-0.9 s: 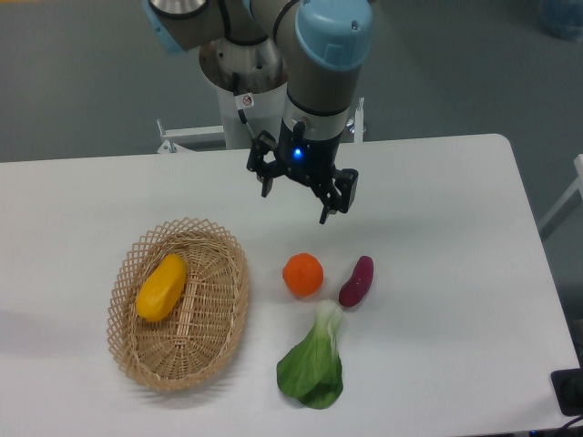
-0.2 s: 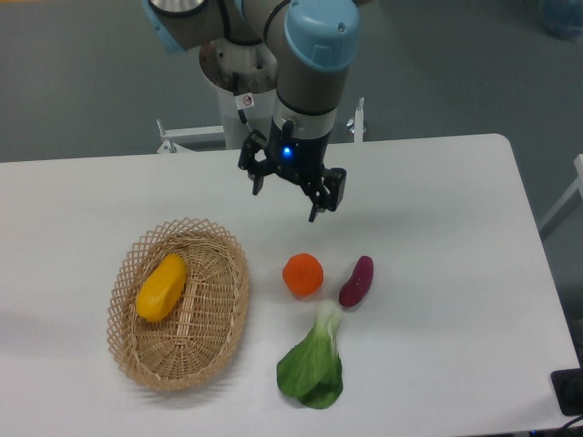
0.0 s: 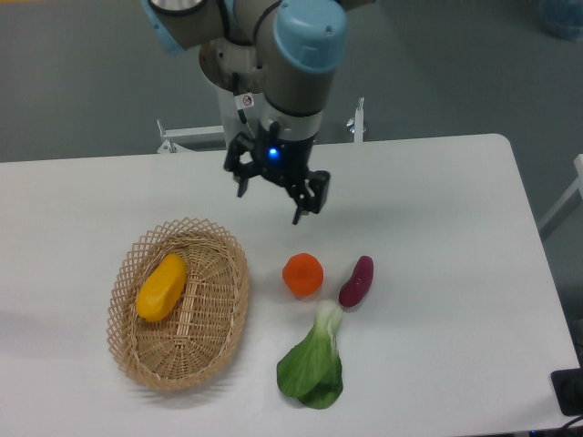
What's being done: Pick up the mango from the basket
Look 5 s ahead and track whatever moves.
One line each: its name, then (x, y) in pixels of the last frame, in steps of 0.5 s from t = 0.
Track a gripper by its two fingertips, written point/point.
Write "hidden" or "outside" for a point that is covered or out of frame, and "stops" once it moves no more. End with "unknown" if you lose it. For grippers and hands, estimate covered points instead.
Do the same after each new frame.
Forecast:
yellow mango: (161, 288) (161, 288) (161, 288) (161, 288) (161, 288) (162, 288) (162, 289) (187, 293) (260, 278) (307, 258) (343, 240)
gripper: (295, 219)/(244, 194) (224, 250)/(175, 228) (182, 284)/(134, 264) (184, 297)/(138, 279) (182, 298)/(137, 281) (177, 302)/(142, 290) (171, 301)/(146, 293) (192, 301)/(165, 294) (275, 286)/(245, 280) (363, 253)/(333, 243) (386, 234)/(358, 222)

